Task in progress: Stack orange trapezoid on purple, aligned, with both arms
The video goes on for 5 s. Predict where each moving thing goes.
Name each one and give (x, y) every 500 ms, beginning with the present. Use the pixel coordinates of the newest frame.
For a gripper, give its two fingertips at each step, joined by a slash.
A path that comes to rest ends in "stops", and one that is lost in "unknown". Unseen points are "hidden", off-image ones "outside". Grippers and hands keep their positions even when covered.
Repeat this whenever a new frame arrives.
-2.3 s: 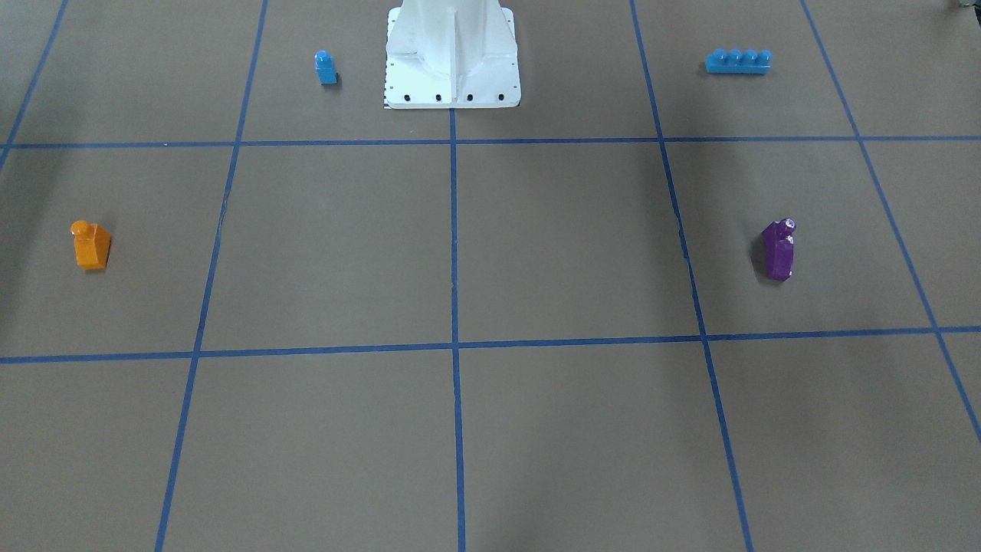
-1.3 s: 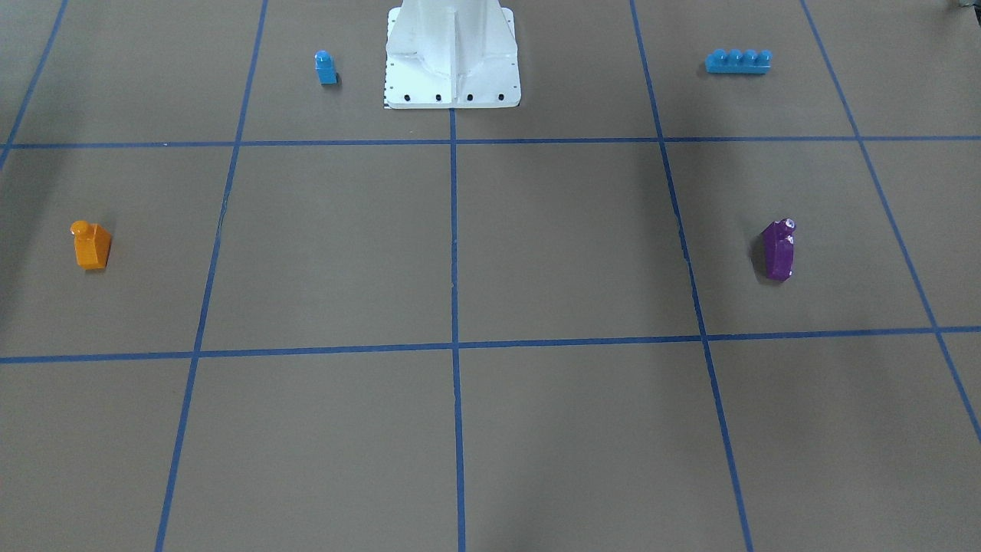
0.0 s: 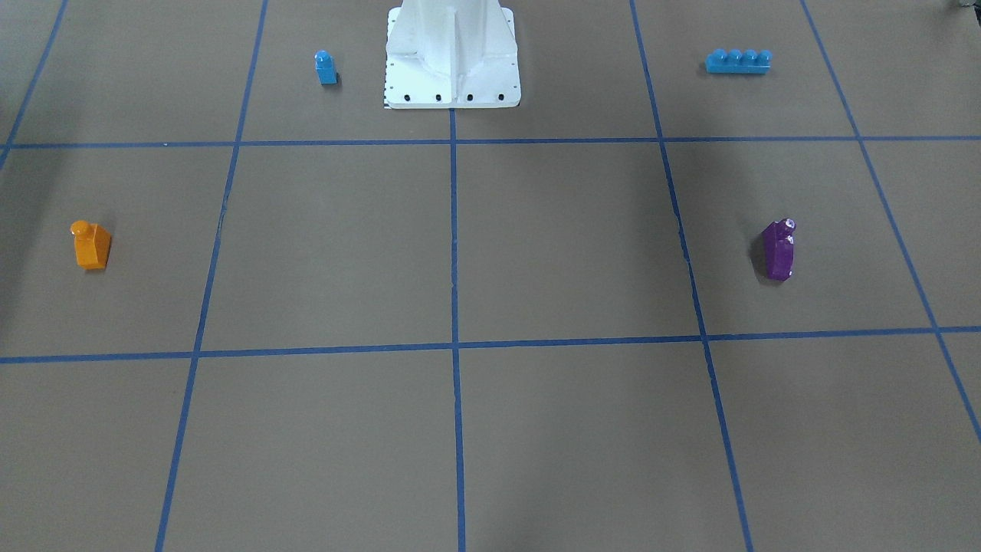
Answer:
purple trapezoid block: (779, 250) (779, 250) (779, 250) (778, 250) (777, 251) (764, 251) (694, 247) (623, 243) (559, 240) (519, 244) (479, 248)
robot's left gripper: outside outside/(954, 202) (897, 225)/(843, 218) (817, 228)/(767, 220) (799, 241)/(755, 232) (781, 245)/(761, 241) (751, 231)/(733, 227) (659, 227)/(640, 226) (523, 228)/(503, 227) (474, 238)/(455, 237) (470, 237)/(451, 236)

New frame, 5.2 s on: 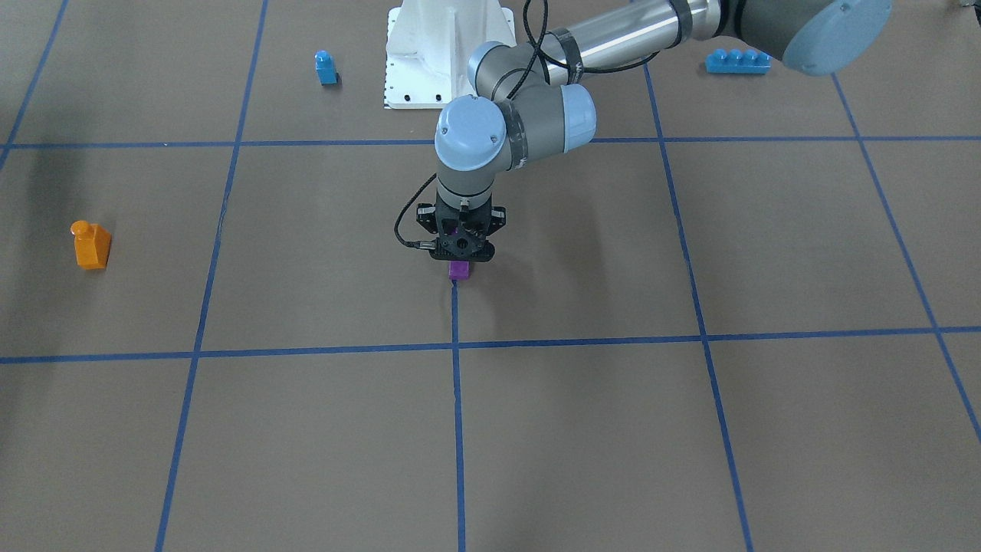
orange trapezoid block: (90, 245) (90, 245) (90, 245) (90, 245) (90, 245) (90, 245) (90, 245) (90, 245) (90, 245) (99, 244) (111, 242)
robot's left gripper: (469, 236)/(450, 235) (465, 234)/(447, 233) (467, 233)/(443, 231) (476, 229)/(430, 225) (543, 213)/(485, 204) (785, 217)/(718, 198) (860, 217)/(790, 195) stops
robot's right gripper: outside outside outside outside outside (69, 219)/(10, 222) (109, 219)/(53, 224) (111, 222)/(64, 226) (112, 224)/(70, 228) (110, 226)/(81, 228) (109, 226)/(88, 228)

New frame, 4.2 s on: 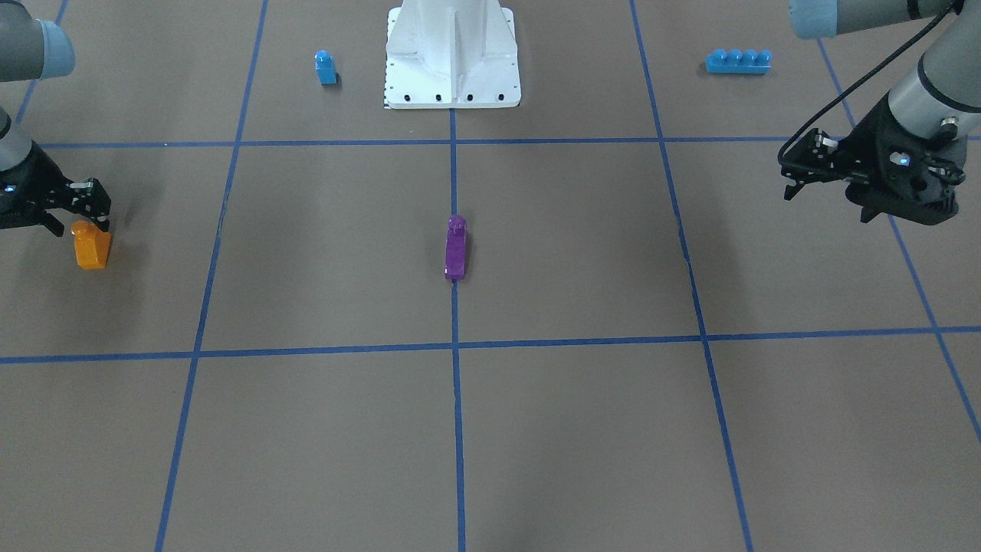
orange trapezoid block: (90, 245) (103, 243) (116, 241) (157, 235) (264, 224) (370, 212) (424, 212) (445, 219) (455, 223) stops
robot's left gripper: (859, 217)/(789, 195) (859, 217)/(789, 195) (860, 216)/(791, 195) (902, 210)/(831, 190) (962, 194)/(891, 178) (970, 188)/(900, 177) (969, 188)/(899, 177) (969, 188)/(898, 177) (968, 188)/(898, 177) (960, 186)/(891, 176) (958, 186)/(890, 176)
robot's right gripper: (114, 224)/(72, 228) (108, 226)/(84, 228) (116, 223)/(95, 225) (163, 215)/(141, 217) (305, 194)/(282, 194) (420, 189)/(398, 189) (454, 200)/(433, 199) (459, 205)/(438, 204) (471, 210)/(450, 208) stops

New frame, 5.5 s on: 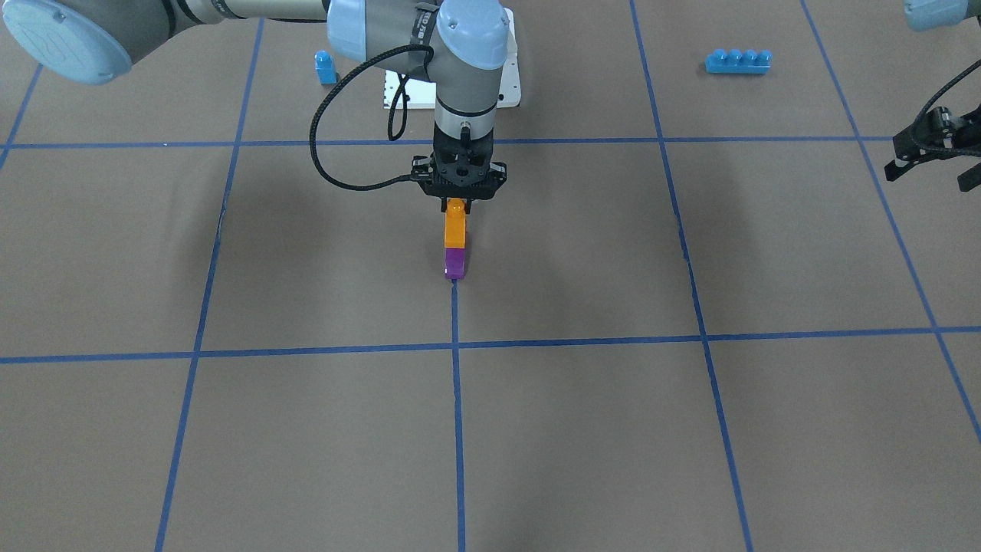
robot's left gripper: (958, 187)/(890, 176) (958, 187)/(890, 176) (957, 187)/(889, 176) (957, 187)/(889, 176) (957, 187)/(889, 176) (957, 186)/(889, 175) (960, 188)/(893, 177) (979, 189)/(915, 177) outside/(962, 185) outside outside
robot's right gripper: (467, 211)/(447, 210) (465, 212)/(446, 211) (466, 213)/(446, 211) (465, 214)/(446, 213) (467, 221)/(447, 219) (485, 218)/(434, 214) (462, 231)/(402, 229) (283, 256)/(213, 263) (22, 261)/outside outside outside

